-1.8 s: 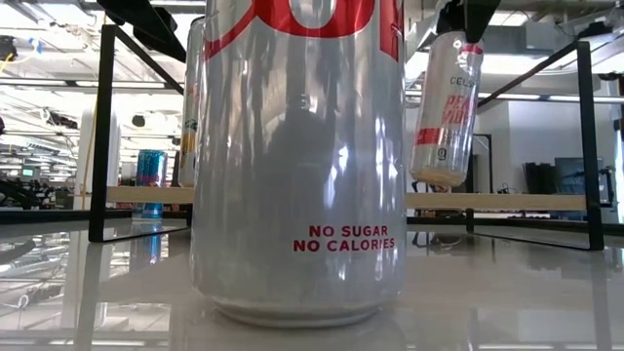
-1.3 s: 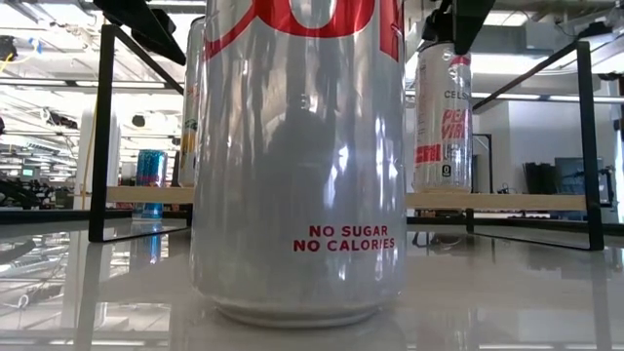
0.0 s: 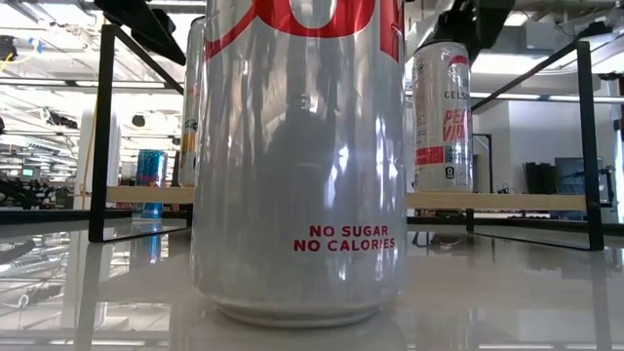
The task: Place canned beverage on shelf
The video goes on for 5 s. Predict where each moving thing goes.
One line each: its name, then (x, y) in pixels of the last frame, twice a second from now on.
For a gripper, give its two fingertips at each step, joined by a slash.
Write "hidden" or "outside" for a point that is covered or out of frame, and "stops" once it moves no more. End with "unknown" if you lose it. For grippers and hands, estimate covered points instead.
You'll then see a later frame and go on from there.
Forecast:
white Celsius Peach Vibe can: (443, 118) (443, 118) (443, 118) (438, 118) (425, 117) (412, 116) (400, 116) (387, 116) hidden hidden hidden
robot's left gripper: (185, 61)/(170, 44) (179, 64)/(165, 52) (164, 32)/(157, 18) (140, 51)/(146, 38) (138, 66)/(144, 58) stops
robot's right gripper: (485, 53)/(466, 80) (501, 53)/(479, 66) (508, 41)/(497, 46) (476, 79)/(475, 79) (462, 110)/(462, 111) (439, 120)/(438, 120) (433, 115)/(433, 115) (410, 100)/(410, 100) (392, 106)/(392, 105) (376, 109)/(376, 109) (348, 105)/(348, 105)

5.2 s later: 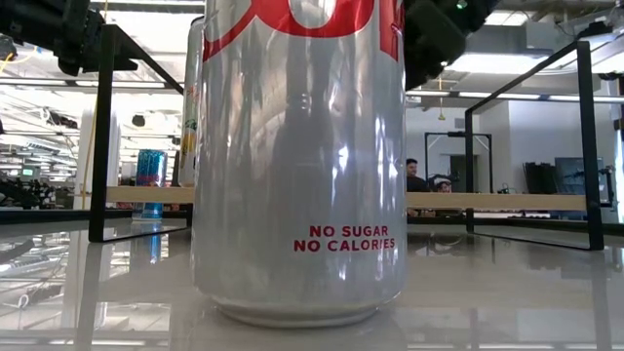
robot's right gripper: (354, 113)/(354, 113) (381, 101)/(381, 101) (362, 96)/(362, 96) (368, 92)/(367, 92) (345, 72)/(345, 73) (342, 59)/(342, 60) (330, 49)/(330, 49) (338, 57)/(338, 58) (335, 66)/(334, 67) (384, 40)/(384, 41) (556, 26)/(556, 28)

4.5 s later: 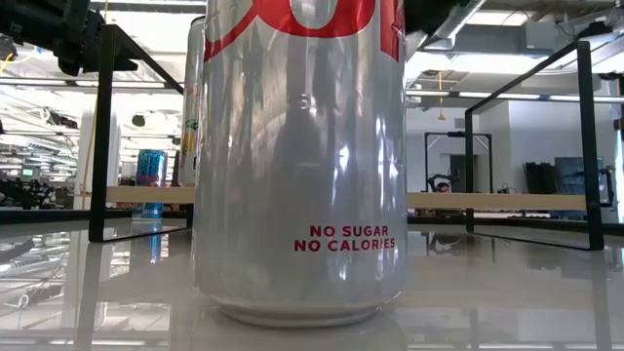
robot's right gripper: (384, 40)/(384, 41) (556, 26)/(556, 28) (593, 40)/(594, 42) (587, 62)/(574, 68) outside/(605, 5) outside outside outside outside outside outside

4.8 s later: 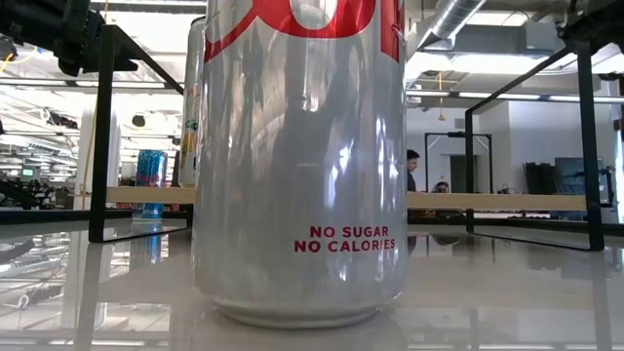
slim blue can: hidden hidden hidden (620, 162) (530, 134) (416, 98) (407, 122) (402, 133) (399, 134) stops
robot's right gripper: outside outside outside outside (522, 98)/(541, 95) (424, 77)/(438, 75) (407, 101)/(415, 106) (400, 101)/(406, 112) (398, 102)/(405, 115) (394, 99)/(403, 116) (405, 95)/(403, 112)

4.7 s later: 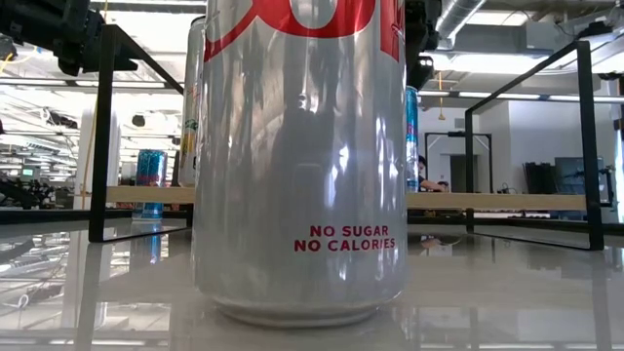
robot's right gripper: (391, 96)/(400, 113) (400, 93)/(395, 109) (396, 95)/(385, 106) (390, 96)/(389, 106) (380, 98)/(394, 107) (377, 100)/(395, 110) (372, 97)/(391, 109) (366, 95)/(384, 107) (361, 49)/(371, 65) (383, 64)/(363, 69) (403, 95)/(377, 99)

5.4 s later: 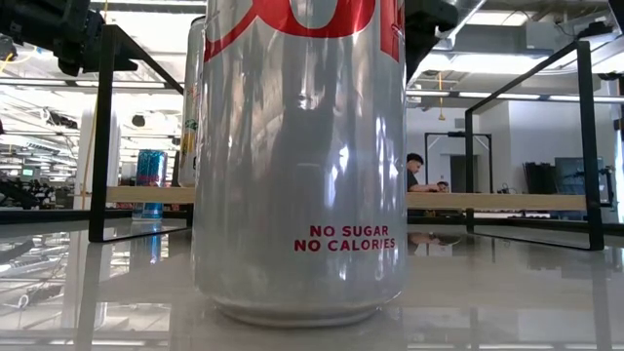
robot's right gripper: (397, 98)/(374, 101) (389, 98)/(370, 103) (388, 100)/(370, 107) (388, 100)/(371, 107) (388, 100)/(373, 107) (385, 99)/(374, 106) (383, 99)/(377, 104) (380, 96)/(381, 102) (375, 95)/(380, 101) stops

